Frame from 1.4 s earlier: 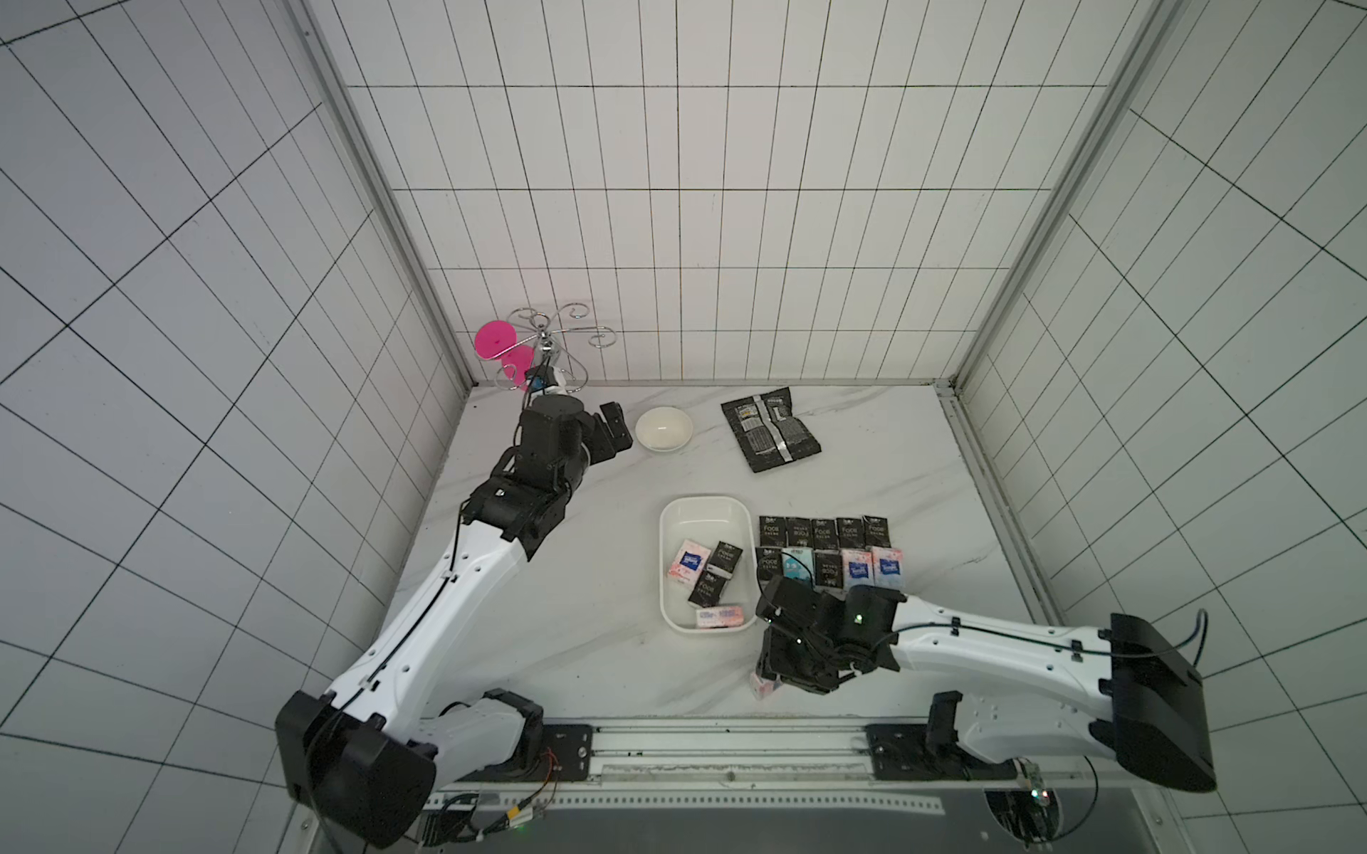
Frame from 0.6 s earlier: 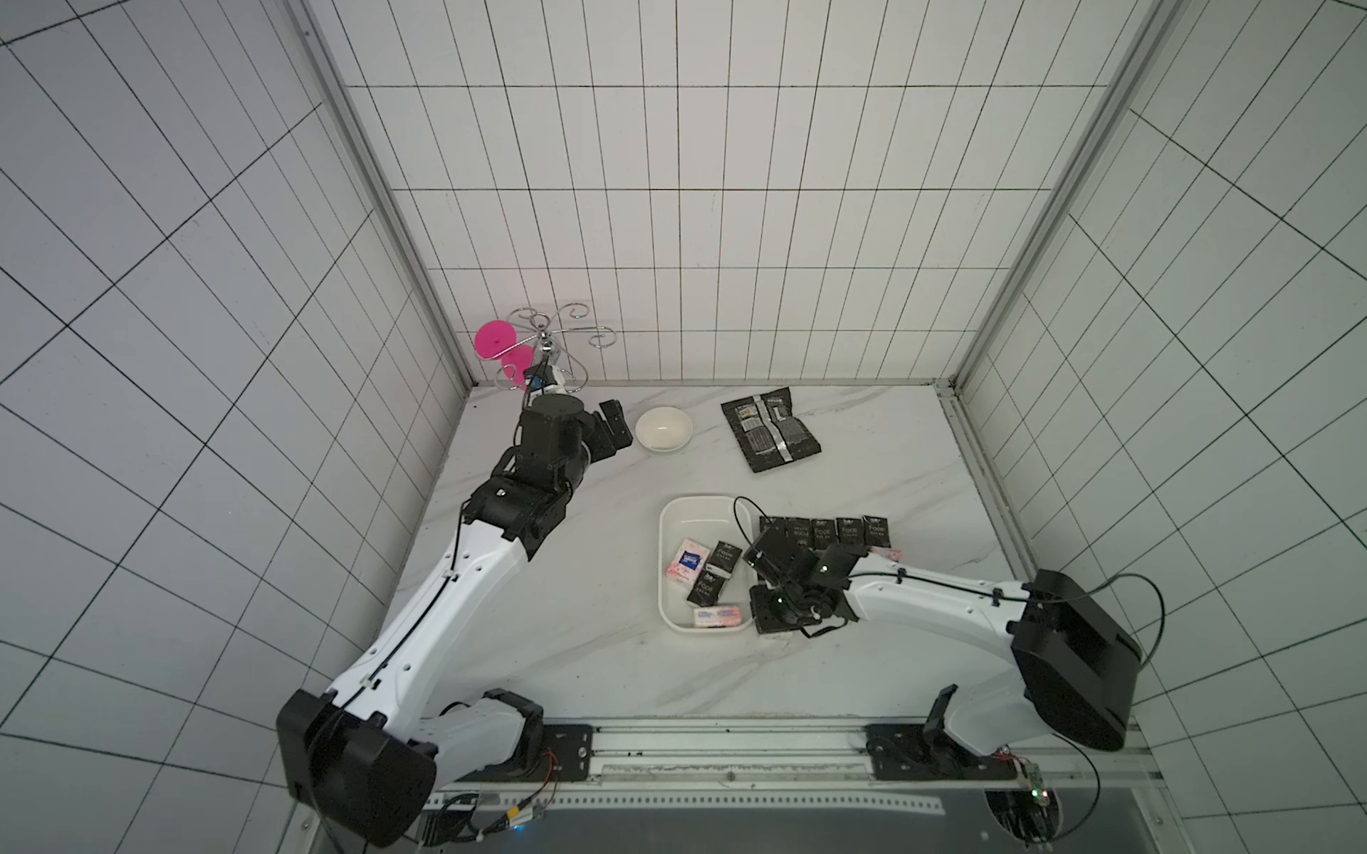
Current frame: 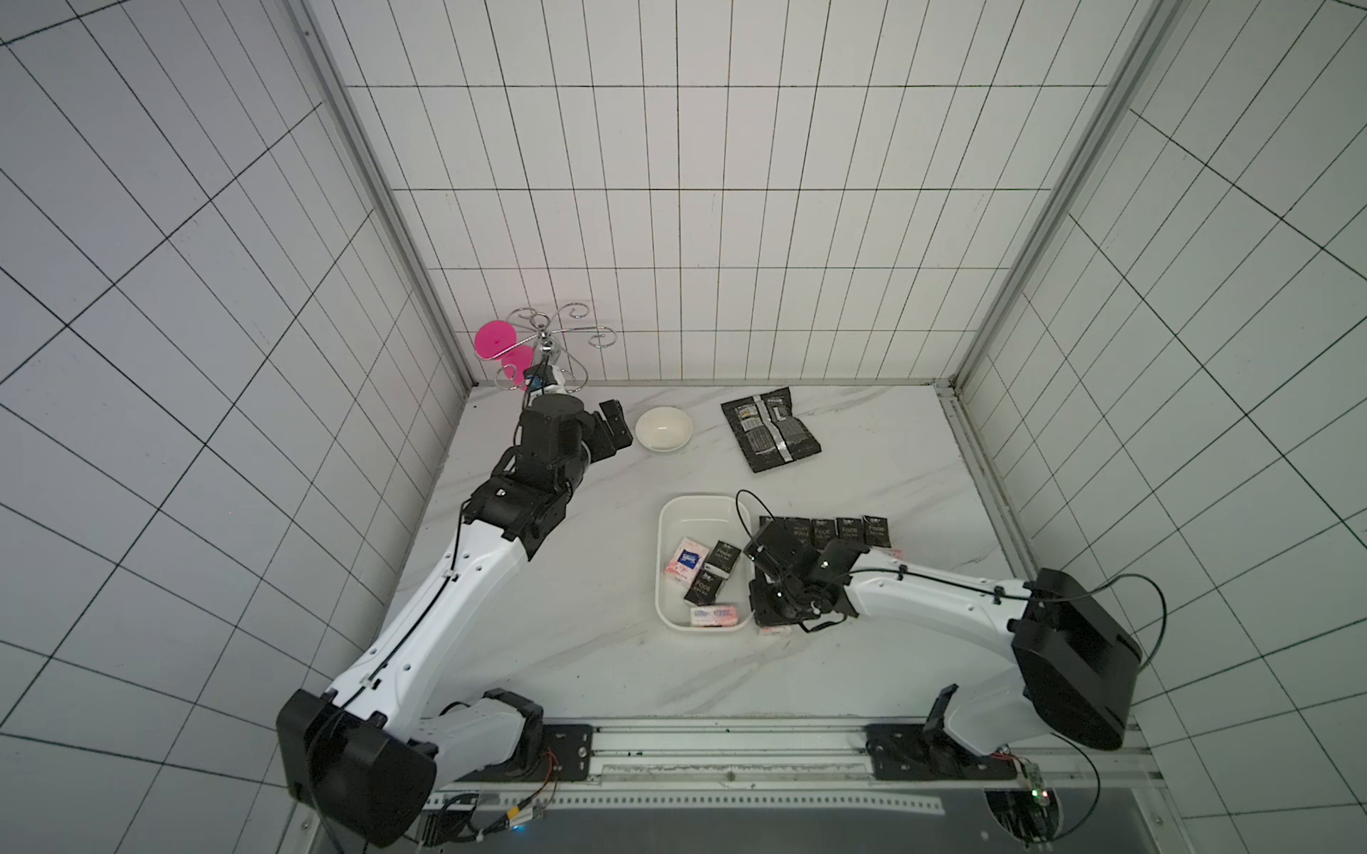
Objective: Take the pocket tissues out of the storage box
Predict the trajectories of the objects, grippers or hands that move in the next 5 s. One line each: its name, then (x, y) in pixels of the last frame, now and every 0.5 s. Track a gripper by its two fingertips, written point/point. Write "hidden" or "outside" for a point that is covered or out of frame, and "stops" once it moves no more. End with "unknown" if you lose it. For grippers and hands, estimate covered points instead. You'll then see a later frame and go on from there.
right gripper: (763, 623)/(754, 600) (770, 615)/(762, 589) (778, 606)/(770, 578) (775, 599)/(766, 569) (740, 593)/(729, 567) (706, 588)/(692, 565) (689, 584)/(673, 564) (691, 583)/(674, 565) (692, 580)/(676, 562) (693, 574)/(678, 555) (701, 569)/(689, 551)

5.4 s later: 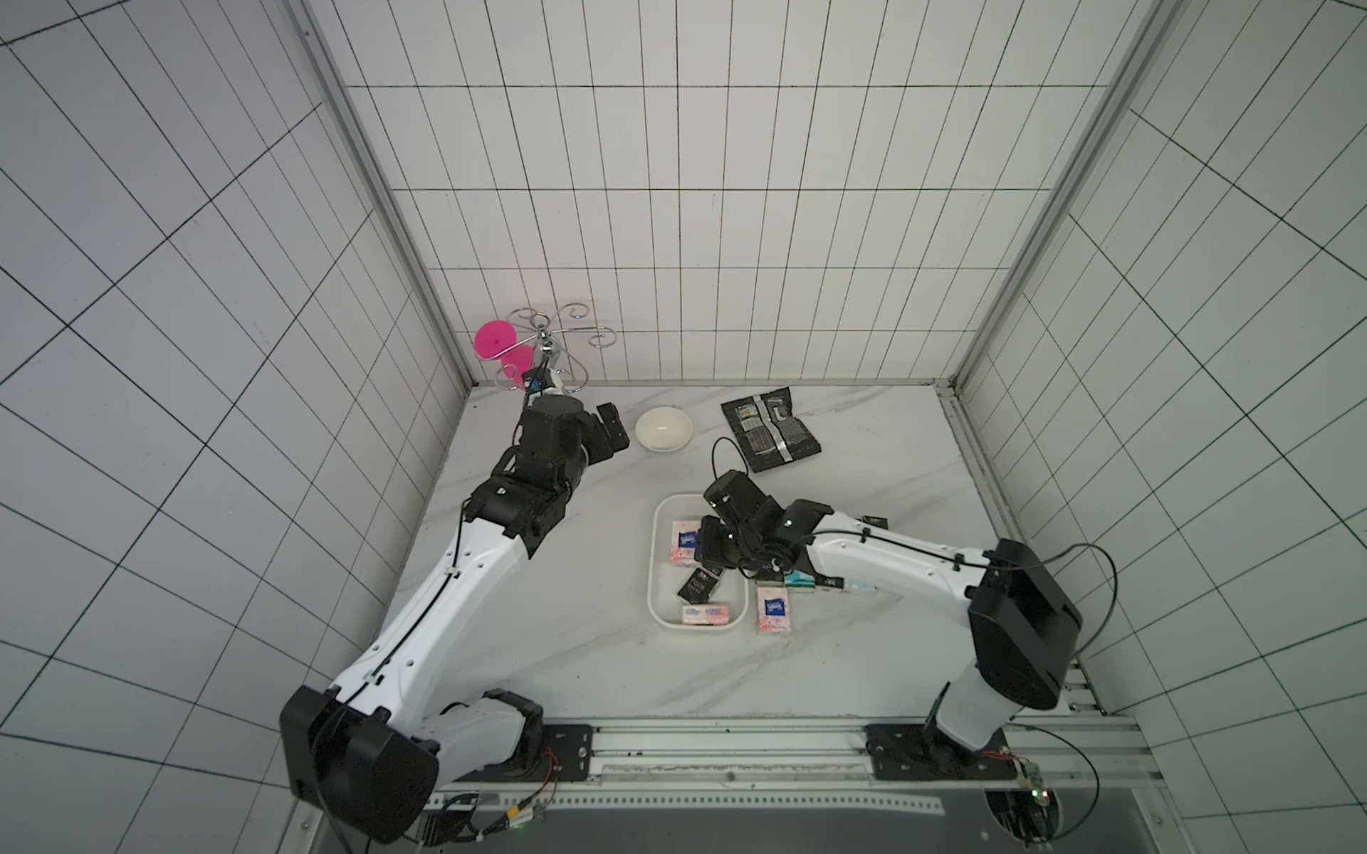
pink tissue pack: (686, 542) (718, 585) (715, 585) (714, 583) (713, 583) (713, 583) (713, 583) (718, 586) (760, 590) (797, 615) (833, 647)
right gripper: (707, 566)/(696, 549) (797, 594)/(790, 574) (797, 589)/(790, 572) (733, 589)/(716, 567) (714, 592)/(696, 571) (707, 596)/(689, 577) (703, 597)/(686, 582) (714, 594)/(698, 585) (767, 599)/(759, 585) (801, 616)/(790, 604) (827, 638)/(810, 630)

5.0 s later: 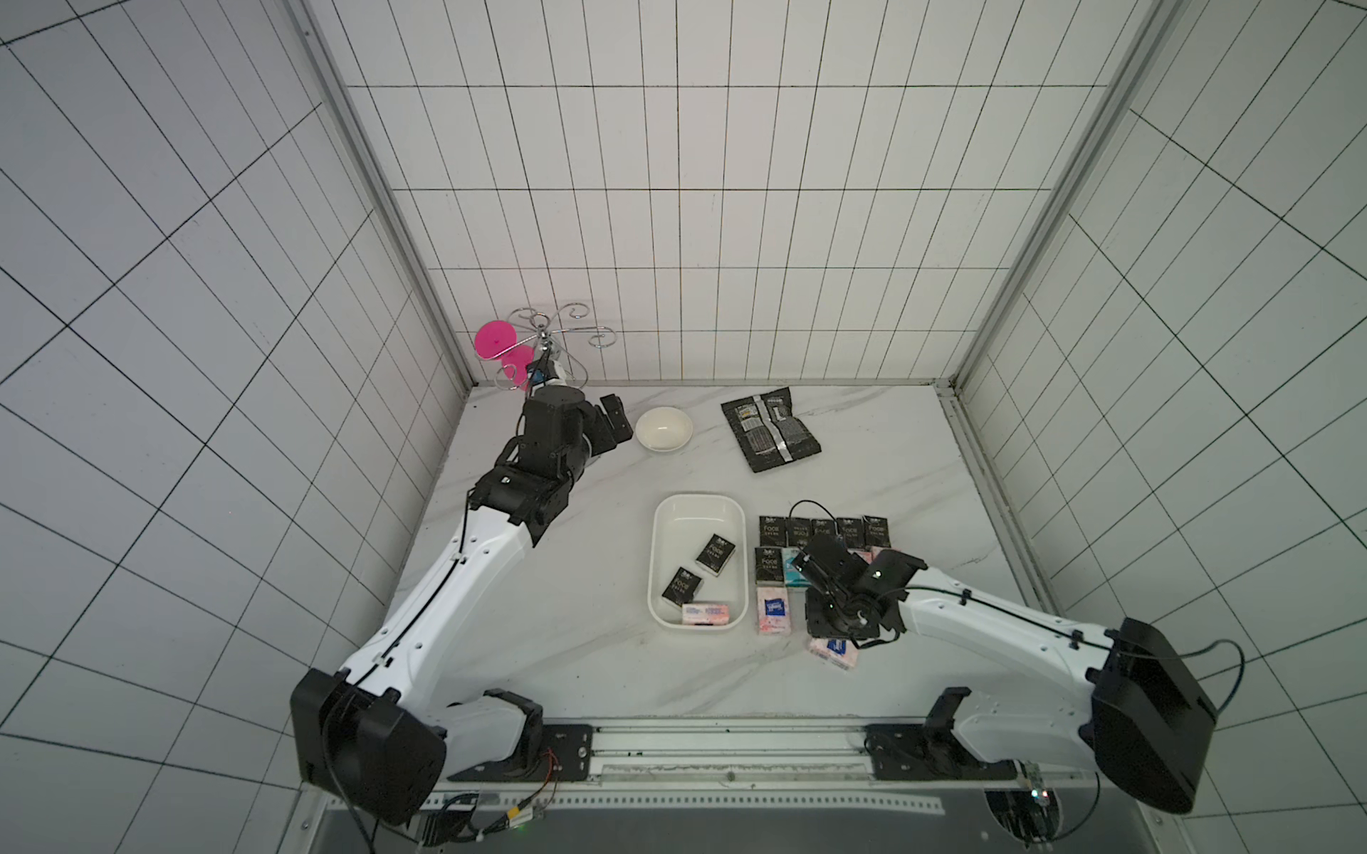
pink tissue pack: (833, 647) (835, 645) (834, 646) (830, 649) (828, 649) (824, 649) (821, 639) (817, 629) stops

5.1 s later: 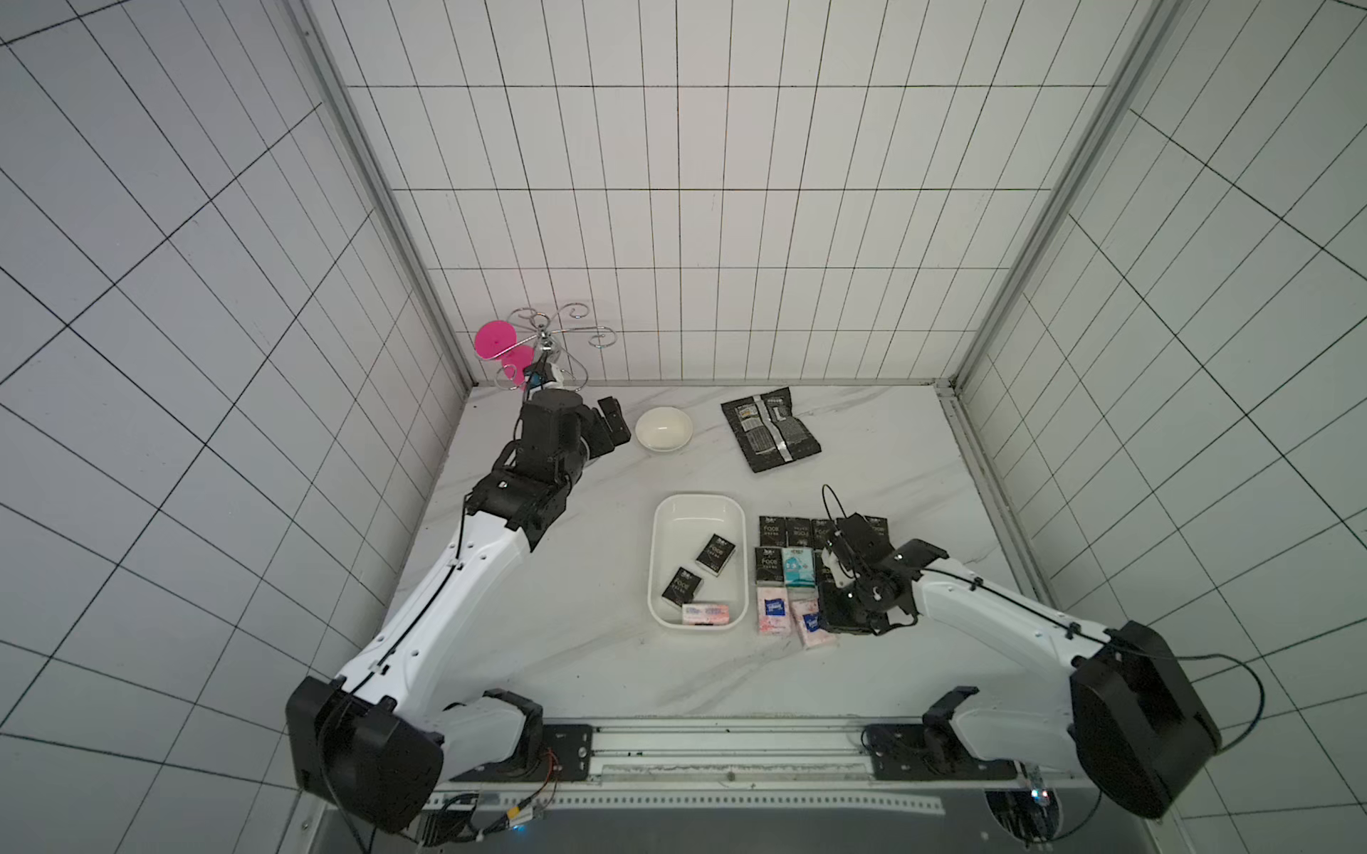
right gripper: (829, 630)/(820, 619) (824, 628)/(816, 617) (822, 623)/(814, 613) (817, 605)/(809, 593) (810, 580)/(801, 566) (743, 569)/(732, 556) (713, 569)/(694, 551) (713, 570)/(689, 547) (715, 572)/(690, 548) (712, 564)/(694, 549) (708, 558)/(692, 545)

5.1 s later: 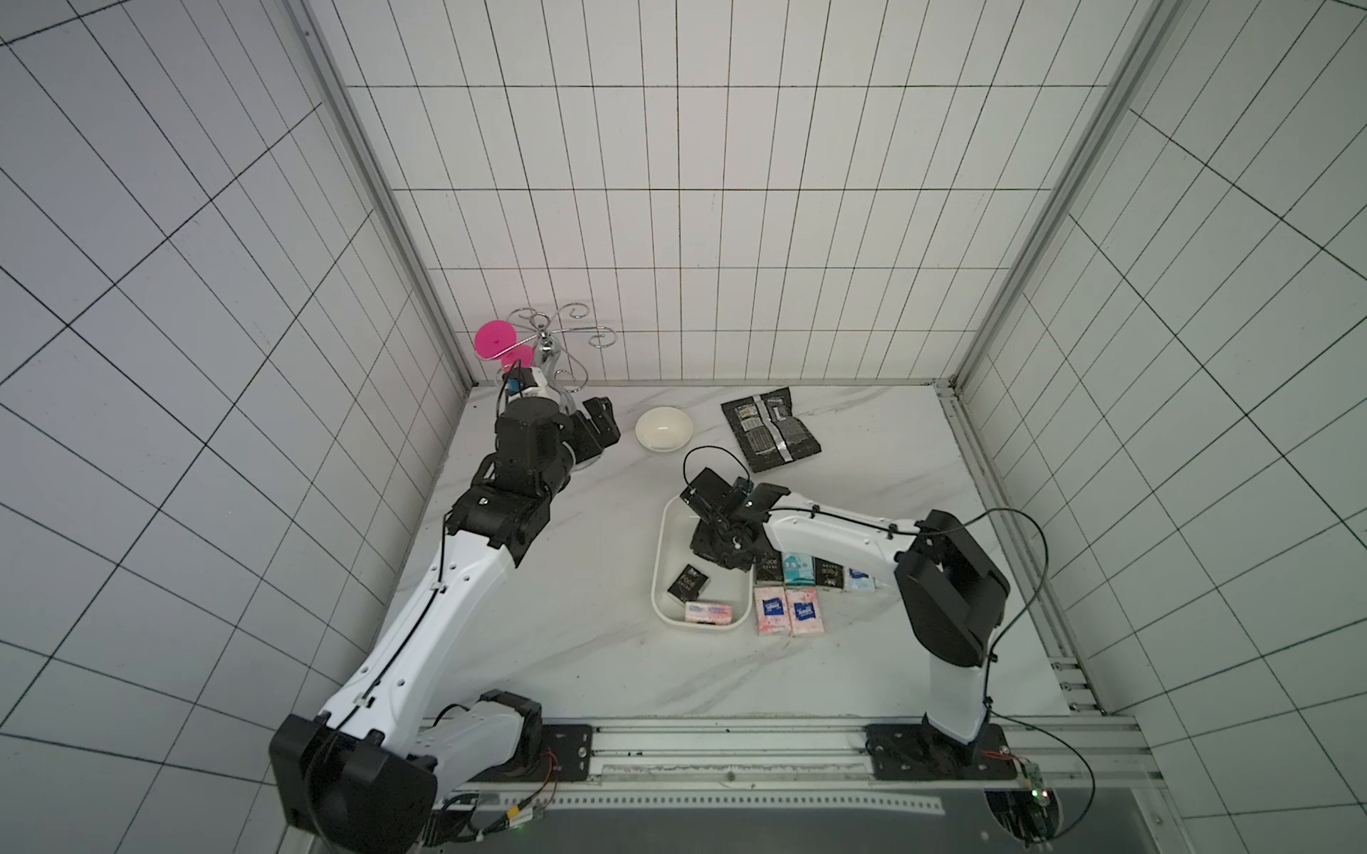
black tissue pack: (711, 547) (756, 559) (827, 609) (842, 622) (844, 626) (844, 626) (841, 626) (838, 622) (836, 616) stops
right gripper: (707, 557)/(692, 544) (754, 571)/(741, 559) (829, 624)/(818, 609) (848, 636)/(837, 618) (854, 638)/(842, 617) (861, 632)/(850, 613) (855, 629)/(846, 611) (852, 625)/(843, 608) (851, 620)/(841, 603) stops

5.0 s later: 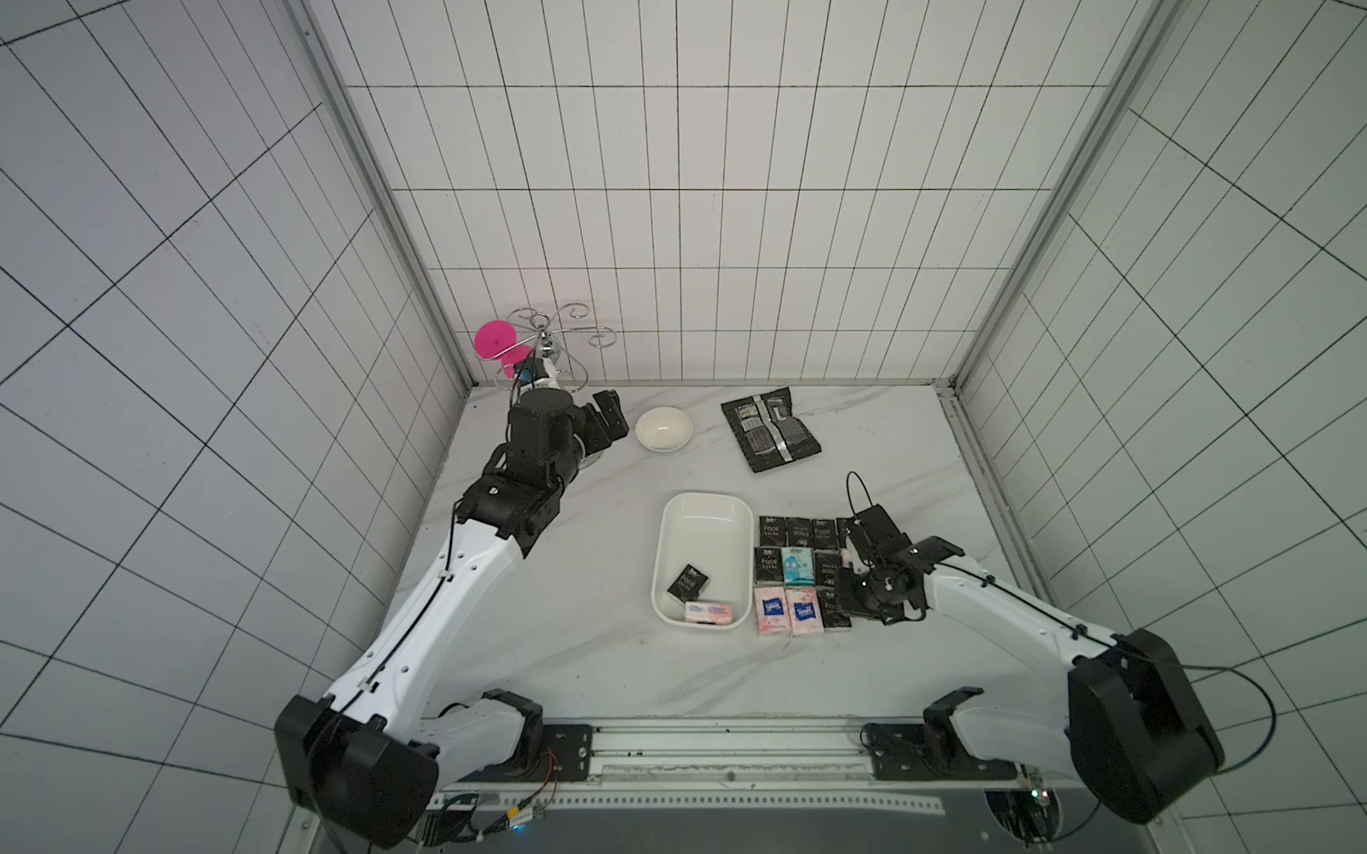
pink tissue pack: (709, 611) (709, 611) (709, 611) (709, 611) (709, 611) (709, 611) (707, 611) (703, 608) (703, 591) (737, 551) (827, 559)
right gripper: (848, 611)/(837, 596) (799, 607)/(786, 590) (751, 603)/(734, 584) (731, 614)/(712, 594) (723, 621)/(705, 602) (715, 619)/(698, 602) (713, 615)/(698, 600) (711, 611)/(698, 598) (718, 591)/(703, 576) (758, 555)/(745, 540) (835, 562)/(824, 544)

